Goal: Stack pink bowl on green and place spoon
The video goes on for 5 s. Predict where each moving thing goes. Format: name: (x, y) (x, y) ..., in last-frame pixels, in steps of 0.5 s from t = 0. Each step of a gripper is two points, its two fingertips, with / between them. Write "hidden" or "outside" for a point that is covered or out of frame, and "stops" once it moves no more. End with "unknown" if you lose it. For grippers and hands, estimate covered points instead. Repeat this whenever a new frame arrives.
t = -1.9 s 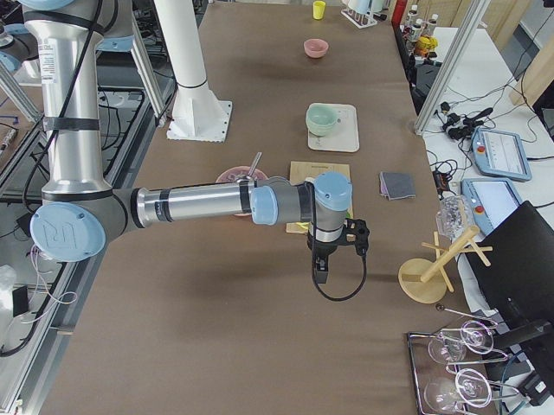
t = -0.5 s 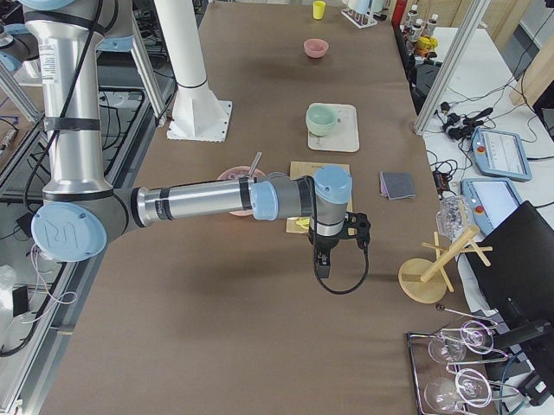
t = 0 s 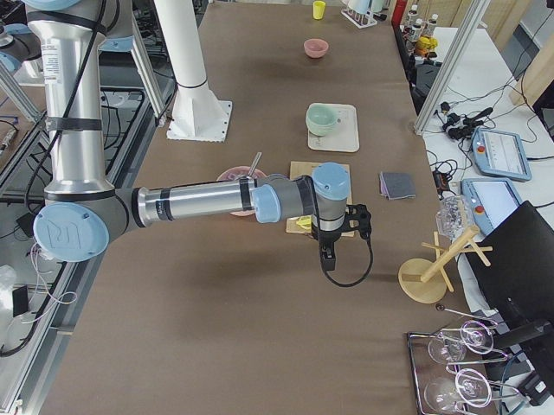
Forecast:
small pink bowl: (316, 48) (316, 48) (316, 48) (316, 48) (316, 48) (316, 48) (323, 50) (332, 57) (326, 76) (320, 94) (320, 107)
robot's left gripper: outside (323, 4)/(321, 10) (319, 21)/(317, 28) (315, 35)/(314, 41) (313, 41)/(312, 44) (313, 43)/(313, 44) (318, 44)/(318, 44) (328, 53)/(328, 53) (321, 67)/(321, 68) (312, 87)/(313, 87) (312, 100)/(312, 100)
robot's right gripper: (322, 240)/(327, 268) (319, 229)/(325, 255) (319, 218)/(322, 243) stops

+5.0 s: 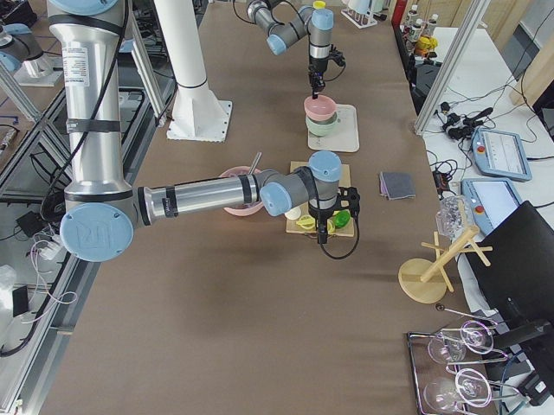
robot's left gripper: (312, 100)/(312, 100) (312, 101)/(312, 102) (314, 103)/(314, 104) (315, 105)/(315, 105) (314, 105)/(314, 106) (314, 106)/(314, 106) (317, 106)/(318, 108) (315, 90)/(320, 97) (317, 51)/(318, 59) (322, 19)/(319, 28) (320, 2)/(316, 11)
robot's right gripper: (318, 217)/(320, 241) (318, 217)/(321, 241) (319, 217)/(321, 241) (319, 217)/(321, 241) (318, 217)/(321, 241) (318, 217)/(320, 241) (318, 217)/(321, 241) (320, 215)/(323, 239) (327, 199)/(327, 222) (327, 182)/(323, 202) (323, 179)/(318, 196)

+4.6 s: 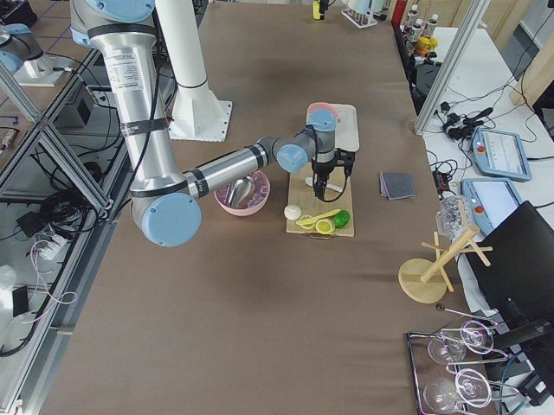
white spoon: (323, 184) (323, 184) (323, 185) (323, 185) (321, 186) (328, 165) (335, 142) (339, 120) (339, 109) (335, 112) (332, 116)
robot's left gripper: (322, 13)/(319, 22) (320, 2)/(315, 10) (320, 2)/(315, 10) (320, 2)/(315, 10) (320, 2)/(315, 10) (319, 2)/(315, 11) (319, 3)/(314, 11) outside/(314, 5) stops
robot's right gripper: (326, 180)/(321, 199) (323, 178)/(318, 195) (326, 180)/(322, 194) (326, 183)/(324, 193) (326, 187)/(325, 189) (330, 176)/(330, 177) (338, 148)/(338, 149) (344, 119)/(343, 120) (340, 110)/(339, 111) (331, 112)/(330, 113) (331, 113)/(329, 117)

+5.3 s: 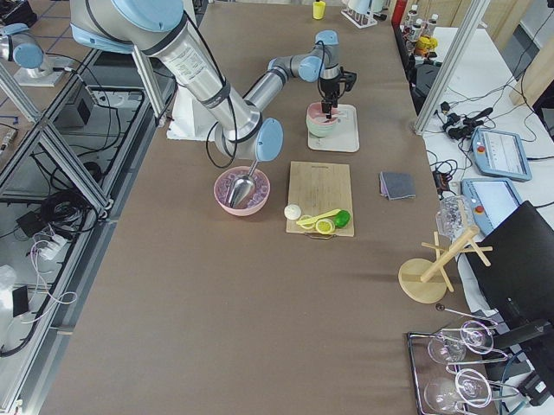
robot's left gripper: outside/(314, 3) outside/(315, 3) outside/(310, 2) outside stops
robot's right gripper: (334, 110)/(329, 119) (346, 116)/(341, 129) (362, 145)/(362, 161) (366, 194)/(371, 216) (337, 253)/(341, 281) (300, 264)/(299, 293) (295, 263)/(294, 292) (296, 260)/(296, 290) (297, 258)/(296, 287) stops

